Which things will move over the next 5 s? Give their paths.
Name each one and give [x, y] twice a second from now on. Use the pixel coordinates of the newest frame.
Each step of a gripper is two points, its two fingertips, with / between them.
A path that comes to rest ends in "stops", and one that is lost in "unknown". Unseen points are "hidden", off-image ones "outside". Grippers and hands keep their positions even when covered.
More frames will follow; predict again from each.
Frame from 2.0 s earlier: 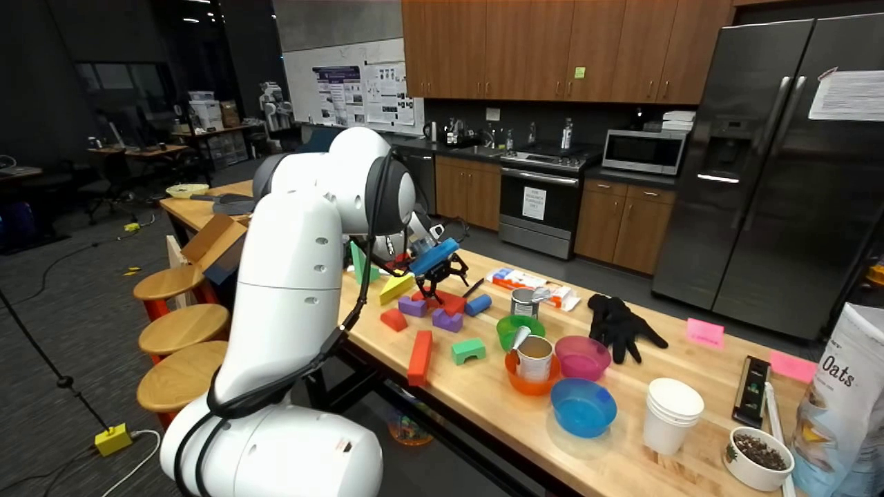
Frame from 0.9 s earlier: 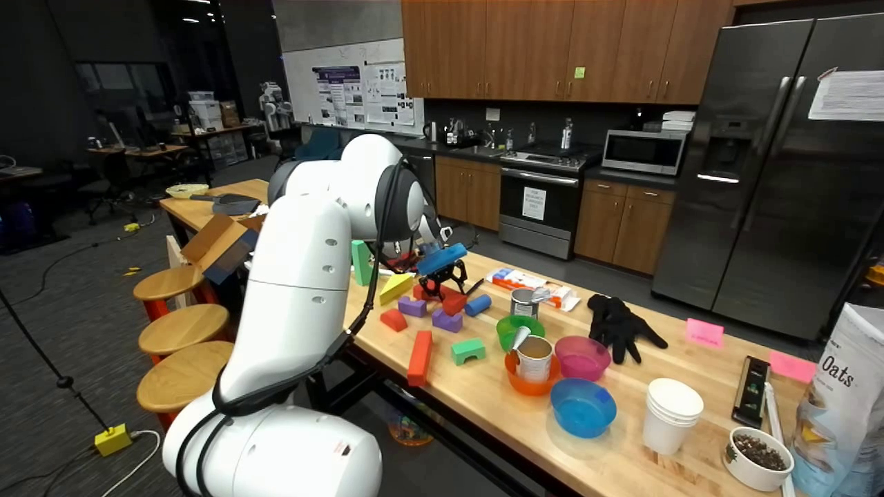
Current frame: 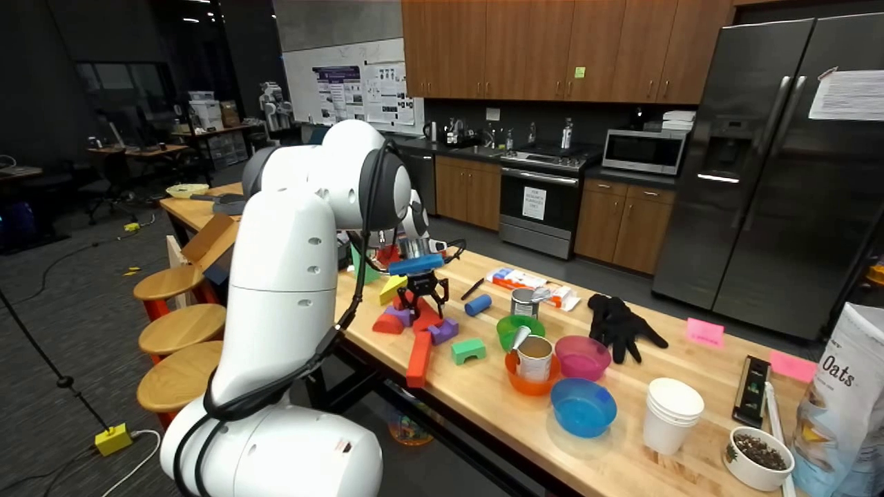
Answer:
red arch foam block: [420, 313] [410, 328] [401, 343] [358, 366] [327, 382] [337, 376] [354, 367] [369, 358] [368, 355] [356, 359] [361, 358]
long red foam block: [418, 359] [409, 359] [400, 359] hidden hidden hidden hidden hidden hidden hidden hidden
purple notched block: [398, 315] [397, 321] [396, 326] [389, 331] [387, 331] hidden hidden hidden hidden [385, 333] [385, 333]
gripper: [441, 317]/[420, 321] [428, 337]/[406, 337] [420, 353]/[398, 349] [375, 375]/[354, 366] [344, 395]/[322, 382] [320, 409]/[301, 392] [347, 399]/[324, 384] [394, 370]/[365, 365] [395, 366]/[365, 362] [380, 371]/[349, 365] [379, 371]/[350, 366]

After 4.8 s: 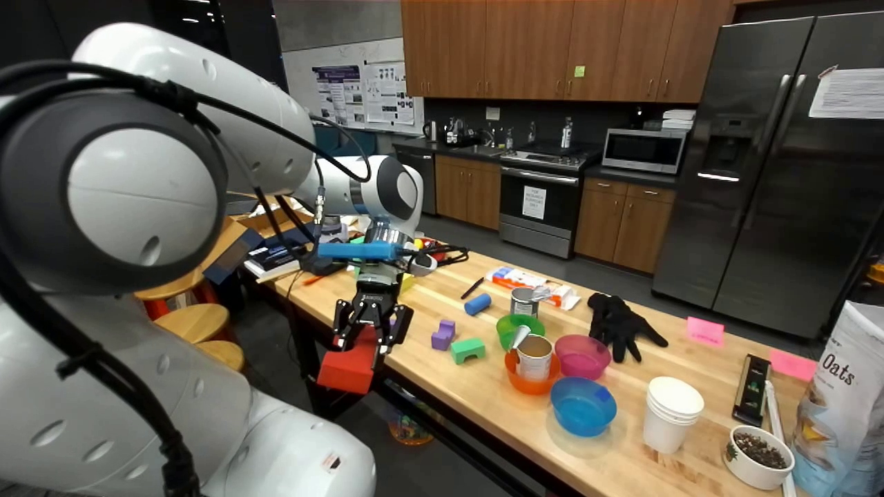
red arch foam block: [349, 362] [379, 353] [408, 343] [425, 342] [435, 347] [444, 350] [457, 348] [468, 347] [471, 353] [480, 371] [494, 401]
gripper: [375, 371]/[346, 365] [409, 363]/[378, 361] [443, 345]/[412, 349] [447, 346]/[417, 350] [448, 359]/[418, 362] [478, 350]/[444, 353] [499, 344]/[461, 346] [501, 349]/[464, 353] [500, 349]/[463, 354] [507, 369]/[471, 373] [528, 411]/[491, 411]

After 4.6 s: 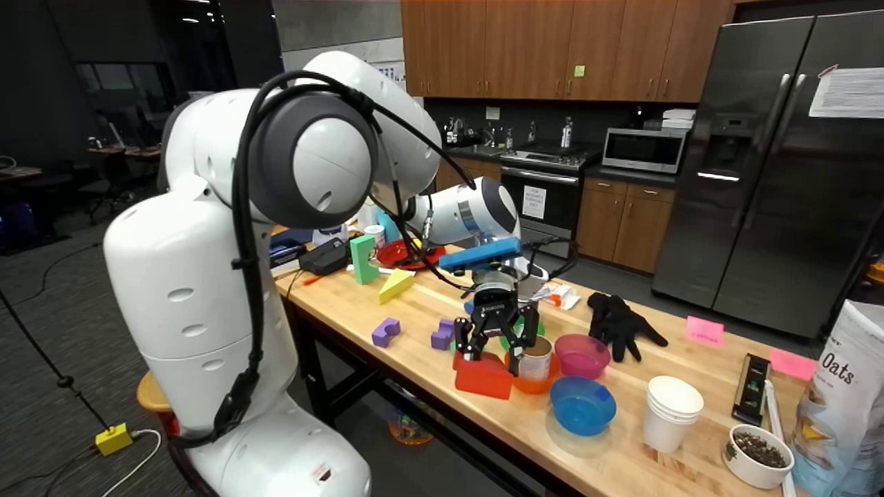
red arch foam block: [482, 374] [498, 408] [511, 405] [538, 393] [580, 379] [620, 358] [648, 333] [647, 329] [627, 344] [598, 352] [580, 359]
gripper: [512, 378]/[476, 381] [531, 416]/[493, 416] [537, 409]/[501, 412] [563, 394]/[524, 402] [620, 374]/[574, 390] [658, 347]/[617, 371] [675, 306]/[645, 340] [672, 305]/[650, 333] [648, 333]/[628, 344] [619, 356]/[596, 353] [599, 376]/[575, 367]

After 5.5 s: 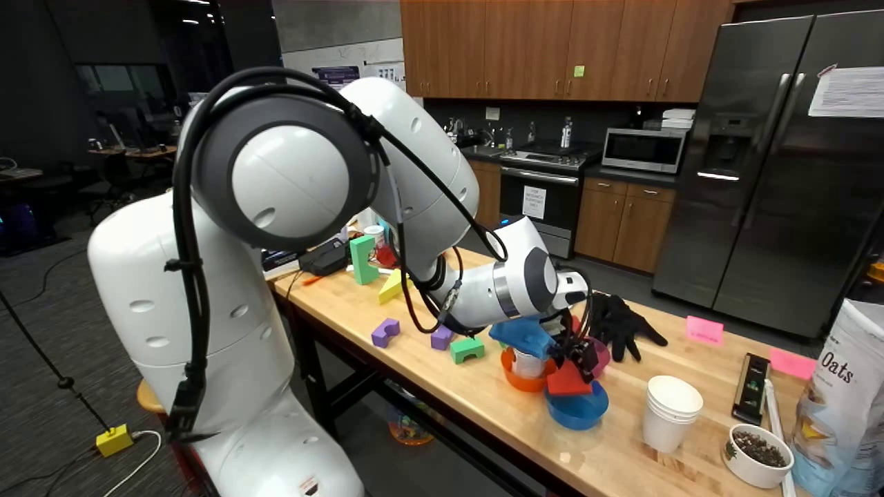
gripper: [589, 380]/[566, 369] [590, 385]/[556, 370] [597, 400]/[560, 386] [610, 410]/[570, 402] [613, 405]/[573, 404] [616, 401]/[576, 401] [695, 298]/[655, 326] [724, 166]/[690, 214] [698, 86]/[672, 139] [670, 47]/[648, 100] [674, 82]/[649, 127]

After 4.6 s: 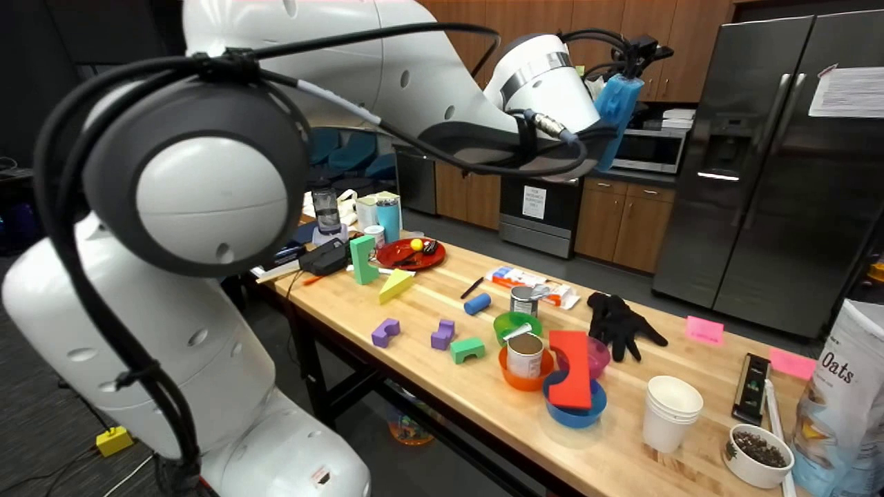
gripper: [668, 50]/[646, 102] [678, 89]/[652, 133] [702, 126]/[670, 165] [678, 159]/[650, 195] [610, 202]/[589, 231] [528, 256]/[514, 274] [439, 294]/[433, 303] [384, 320]/[384, 322] [357, 327]/[361, 325] [331, 322]/[342, 326] [331, 322]/[341, 326]

